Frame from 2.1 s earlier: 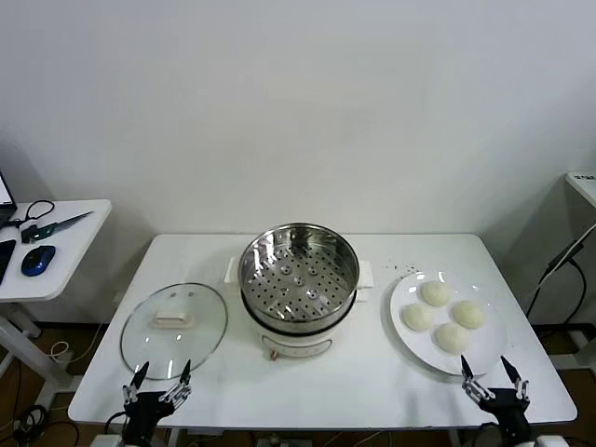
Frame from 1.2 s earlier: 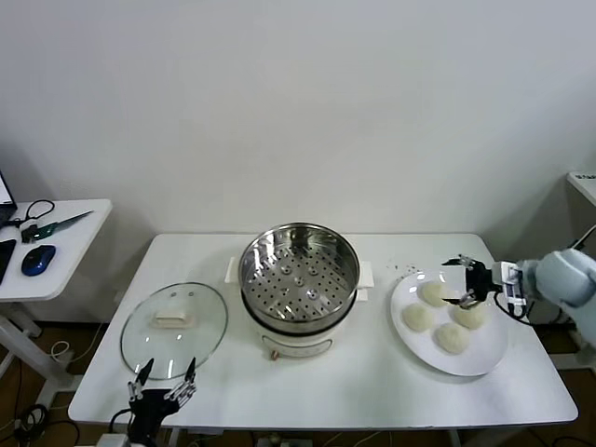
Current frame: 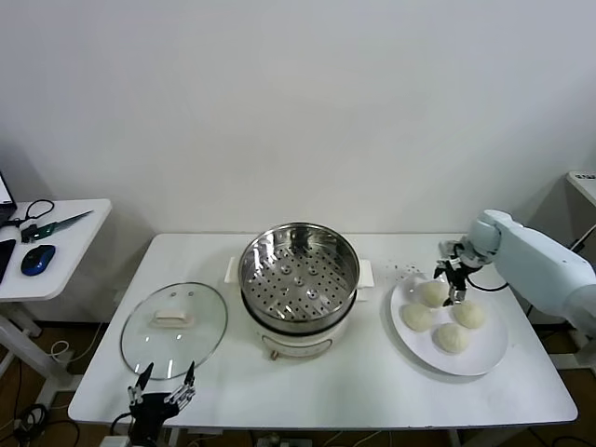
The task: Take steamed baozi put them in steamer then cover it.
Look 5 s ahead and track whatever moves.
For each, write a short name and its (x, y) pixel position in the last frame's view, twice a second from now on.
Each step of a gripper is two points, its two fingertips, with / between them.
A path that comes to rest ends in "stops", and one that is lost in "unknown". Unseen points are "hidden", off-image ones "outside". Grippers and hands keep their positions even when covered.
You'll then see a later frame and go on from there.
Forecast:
white baozi: (435, 293) (398, 265) (362, 237) (324, 230) (304, 248) (300, 255) stops
white baozi: (418, 317) (418, 317) (418, 317) (418, 317) (418, 317) (418, 317) (418, 317) (418, 317) (418, 317) (417, 314) (403, 280)
robot's right gripper: (438, 282)/(445, 308) (429, 273)/(437, 296) (361, 208)/(382, 229) (300, 231)/(328, 237) (292, 250)/(319, 254) (285, 245)/(317, 252) (375, 217)/(403, 243) (429, 280)/(442, 313) (423, 296)/(429, 328) (417, 306)/(421, 329) (410, 258)/(416, 280)

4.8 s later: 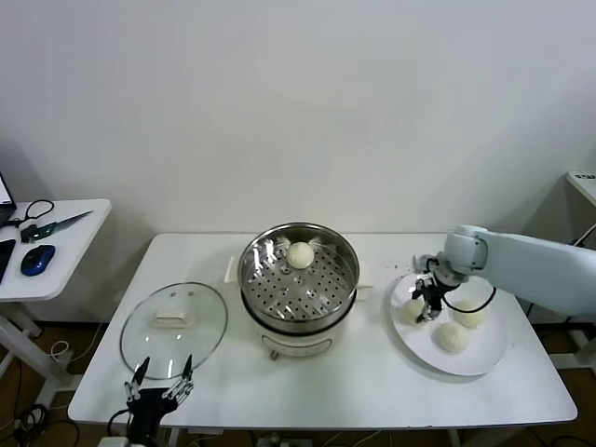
white baozi: (415, 311) (385, 235) (333, 254) (280, 274) (268, 277) stops
white baozi: (453, 337) (453, 337) (453, 337) (453, 337) (453, 337) (453, 337) (453, 337) (452, 337) (452, 336) (441, 318) (397, 256)
robot's right gripper: (415, 291)/(420, 313) (363, 215)/(367, 240) (286, 244)/(290, 269) (269, 264)/(272, 289) (279, 249)/(284, 282) (406, 247)/(418, 282) (453, 302)/(464, 338) (459, 314)/(466, 349) (455, 322)/(461, 352) (446, 307)/(453, 333) (377, 230)/(398, 253)

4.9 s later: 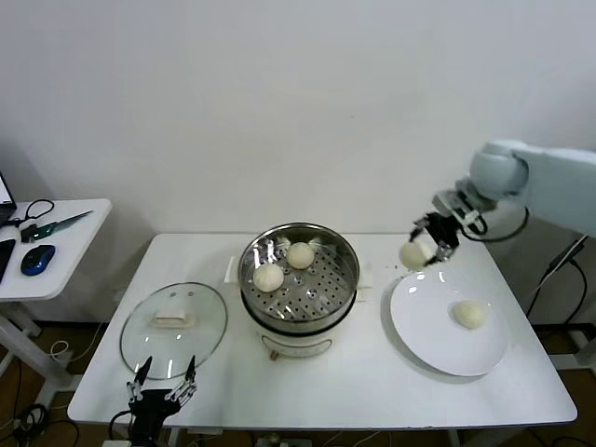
white baozi: (415, 255) (325, 262) (292, 303) stops
white baozi: (469, 314) (469, 314) (469, 314) (469, 314) (469, 314) (469, 314) (469, 314) (469, 314) (464, 305) (430, 252) (343, 243)
robot's right gripper: (398, 236)/(415, 260) (307, 261)/(336, 274) (280, 299)/(309, 305) (280, 299)/(313, 305) (341, 249)/(374, 269) (445, 261)/(465, 293) (473, 290)/(486, 321) (470, 298)/(479, 326) (467, 296)/(474, 320) (424, 235)/(431, 260) (343, 234)/(350, 261)

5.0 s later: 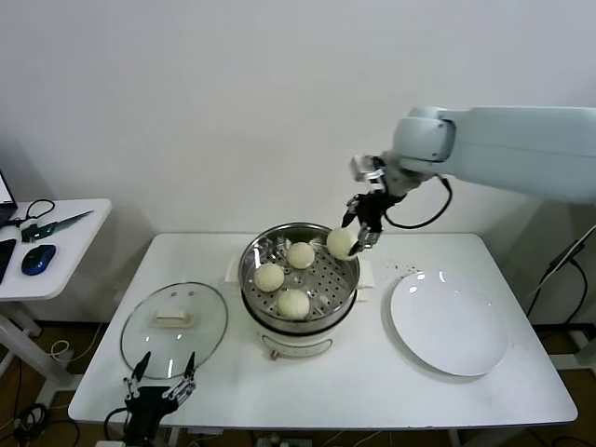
white baozi: (343, 243) (329, 276) stops
robot's left gripper: (151, 351)/(193, 351) (150, 353)/(193, 353) (148, 351)/(191, 350) (148, 341)/(191, 341) (138, 322)/(182, 326) (135, 312)/(179, 320) (120, 303)/(159, 318) (149, 314)/(164, 331) (160, 304)/(168, 322) (162, 299)/(167, 312) (165, 305)/(166, 307)
robot's right gripper: (343, 234)/(350, 261) (331, 262)/(338, 288) (328, 259)/(337, 290) (338, 203)/(335, 236) (383, 188)/(361, 215) (428, 225)/(397, 240) (474, 324)/(439, 329) (478, 350)/(441, 351) (487, 364)/(449, 362) stops

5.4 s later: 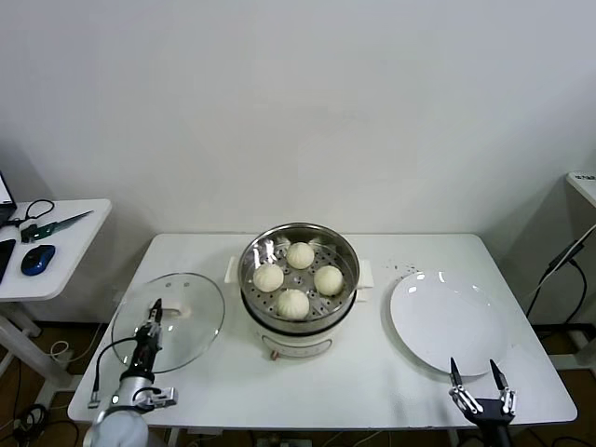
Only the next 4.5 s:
glass lid with white handle: (169, 322) (153, 279) (194, 257) (265, 262) (281, 265) (296, 269) stops
robot's left gripper: (161, 299)/(162, 300) (138, 253)/(140, 255) (178, 226)/(180, 228) (251, 230)/(252, 232) (288, 235)/(288, 238) (295, 240)/(295, 242) (295, 245)/(295, 247) (297, 240)/(298, 248) (281, 237)/(290, 263) (217, 247)/(251, 270)
robot's right gripper: (489, 366)/(450, 364) (490, 369)/(450, 366) (488, 366)/(448, 364) (491, 367)/(451, 364) (497, 368)/(457, 364) (501, 367)/(460, 362) (502, 367)/(461, 361) (502, 364)/(462, 358) (501, 363)/(461, 355) (493, 353)/(452, 349)

